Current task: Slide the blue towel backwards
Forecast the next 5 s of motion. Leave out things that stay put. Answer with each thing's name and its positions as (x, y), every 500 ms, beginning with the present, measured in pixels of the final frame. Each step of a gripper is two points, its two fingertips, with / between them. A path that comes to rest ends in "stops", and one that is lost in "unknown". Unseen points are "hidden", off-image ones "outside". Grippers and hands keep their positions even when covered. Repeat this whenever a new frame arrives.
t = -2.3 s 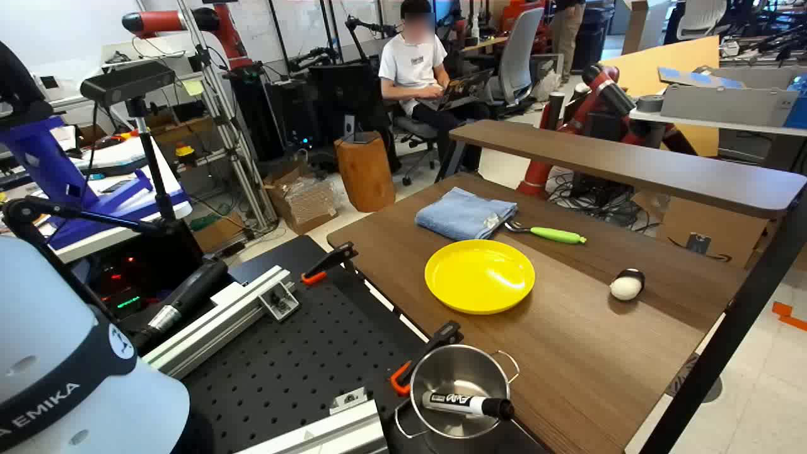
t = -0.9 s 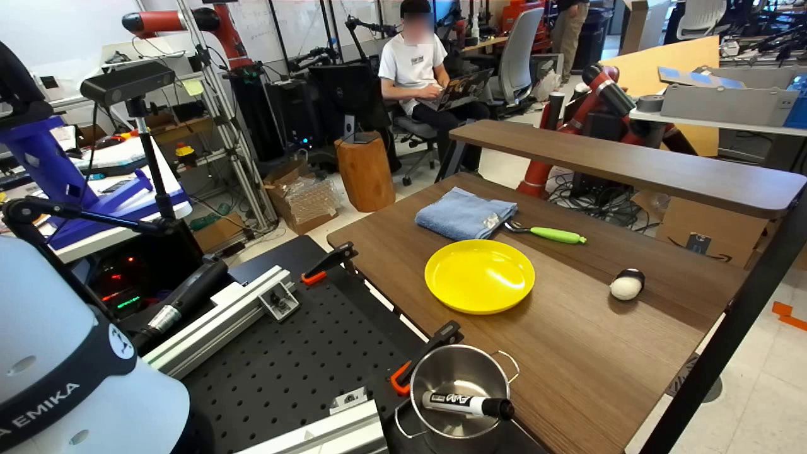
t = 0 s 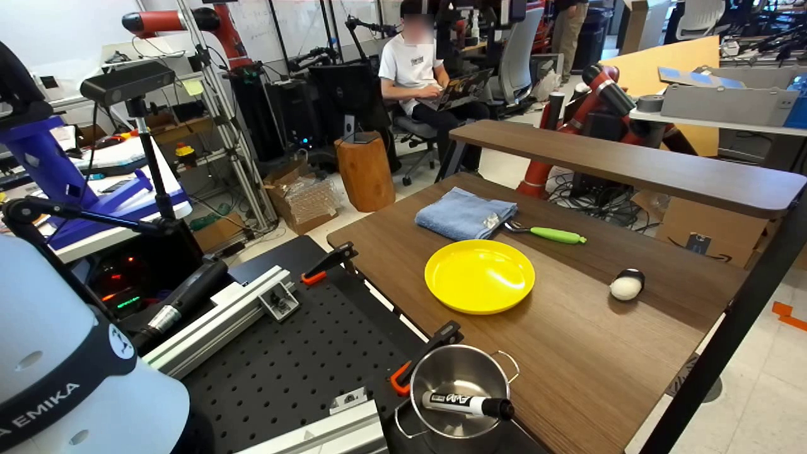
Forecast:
gripper: (494, 62)/(447, 59) (498, 63)/(451, 60) (499, 65)/(453, 61) (493, 94)/(453, 88) (494, 130)/(460, 123) (490, 156)/(459, 147) (489, 175)/(460, 165) (485, 193)/(457, 183) (478, 205)/(452, 194) (477, 215)/(452, 204) (474, 217)/(449, 206)

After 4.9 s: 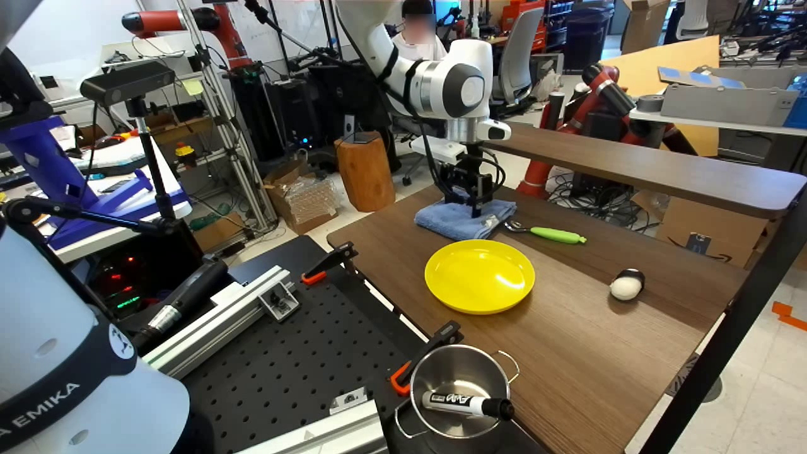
folded blue towel: (465, 214) (453, 214) (440, 213) (427, 218) (414, 224) (401, 229) (394, 237) (389, 245) (400, 246) stops
gripper: (476, 217)/(450, 205) (459, 222)/(434, 213) (451, 223)/(426, 216) (439, 224)/(414, 217) (425, 230)/(401, 222) (414, 238)/(389, 229) (404, 246)/(378, 237) (404, 250)/(377, 241) (414, 230)/(385, 222) (394, 208)/(364, 200) (384, 194)/(354, 185)

